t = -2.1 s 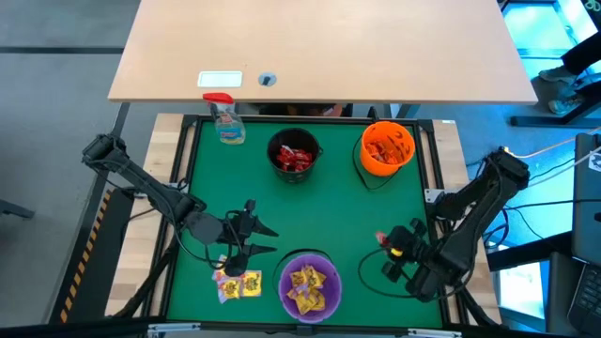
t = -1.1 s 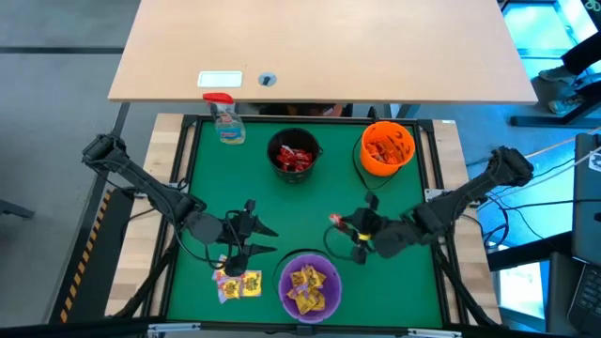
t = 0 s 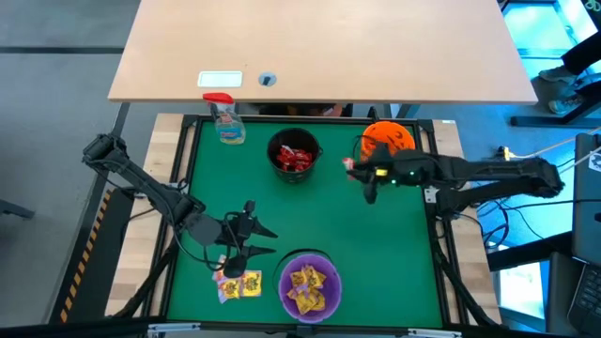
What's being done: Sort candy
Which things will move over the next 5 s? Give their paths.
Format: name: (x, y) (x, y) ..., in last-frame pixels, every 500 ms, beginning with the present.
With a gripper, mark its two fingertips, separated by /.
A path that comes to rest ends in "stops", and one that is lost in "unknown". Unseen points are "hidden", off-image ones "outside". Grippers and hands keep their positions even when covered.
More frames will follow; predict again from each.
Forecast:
red-orange wrapped candy: (349, 168) (404, 131) (385, 147) (380, 149) stops
robot's left gripper: (277, 238)/(275, 251) (279, 233)/(277, 246) (280, 233)/(278, 245) (264, 234)/(262, 245) (249, 239)/(248, 249) (247, 245)/(246, 256) (247, 245)/(246, 256) (244, 249)/(242, 262) (237, 263)/(235, 277) (228, 279)/(227, 293) (228, 281)/(227, 291)
robot's right gripper: (346, 172)/(348, 167) (398, 135)/(403, 132) (385, 145)/(393, 142) (382, 143)/(387, 135) (362, 178)/(365, 165) (345, 211)/(348, 196) stops

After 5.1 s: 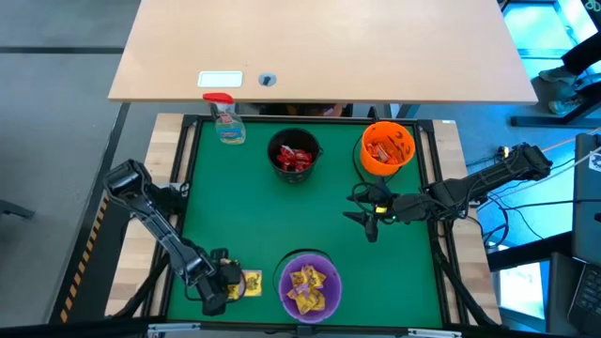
yellow candy packet: (229, 288) (236, 288) (243, 286) (247, 280) (252, 275) (263, 264) (290, 282) (298, 284) stops
robot's left gripper: (228, 282)/(228, 290) (232, 286)/(231, 287) (232, 282)/(232, 282) (235, 269)/(235, 269) (251, 264)/(251, 264) (259, 253)/(259, 254) (291, 280)/(290, 280) (302, 279)/(300, 284) (291, 262)/(285, 276) (241, 258)/(239, 271) (233, 262)/(231, 274)

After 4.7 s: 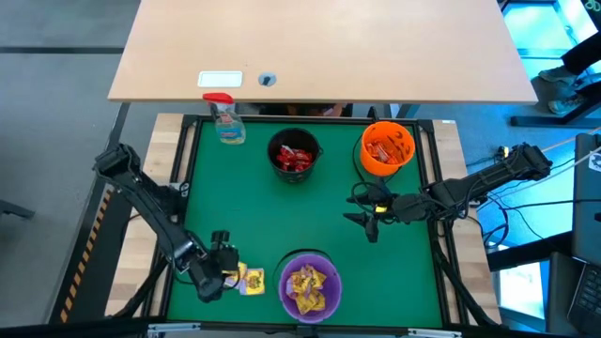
yellow candy packet: (232, 272) (234, 275) (236, 275) (238, 274) (238, 272) (241, 268) (243, 259) (264, 266) (287, 280) (301, 292) (307, 296)
robot's left gripper: (234, 262)/(232, 274) (232, 263)/(230, 275) (233, 266)/(231, 278) (234, 261)/(232, 278) (232, 263)/(229, 279) (235, 260)/(234, 272) (235, 253)/(235, 253) (260, 256)/(260, 256) (286, 271)/(286, 271) (306, 285)/(306, 285) (310, 285)/(309, 288)

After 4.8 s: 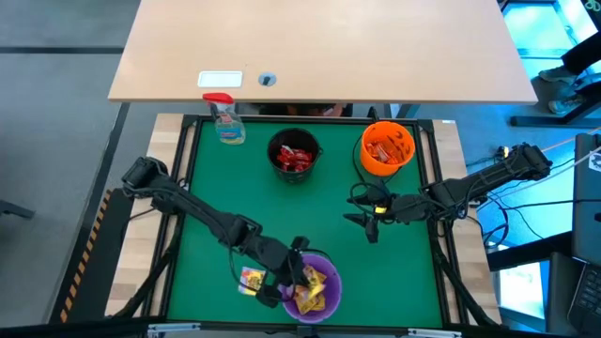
robot's left gripper: (308, 287)/(308, 287) (314, 277)/(310, 286) (276, 272)/(272, 284) (253, 279)/(250, 289) (255, 273)/(251, 289) (255, 272)/(250, 290) (249, 263)/(248, 270) (254, 281)/(252, 288) (256, 272)/(252, 290) (254, 271)/(254, 275) (255, 255)/(255, 255)

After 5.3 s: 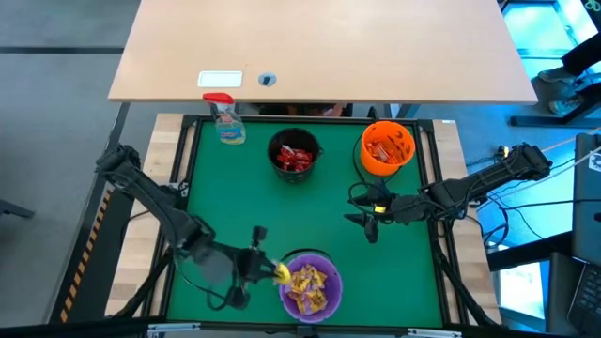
yellow candy packet: (281, 273) (299, 278) (316, 277) stops
robot's left gripper: (281, 270)/(281, 271) (304, 281)/(301, 287) (305, 268)/(298, 284) (271, 222)/(269, 237) (248, 184)/(248, 195) (246, 174)/(247, 177) (247, 180)/(247, 180) (245, 189)/(245, 189) stops
robot's right gripper: (344, 216)/(348, 202) (344, 215)/(348, 202) (344, 216)/(348, 202) (343, 212)/(346, 196) (378, 190)/(380, 175) (399, 181)/(399, 181) (395, 187)/(395, 187) (382, 194)/(382, 194) (382, 188)/(382, 187) stops

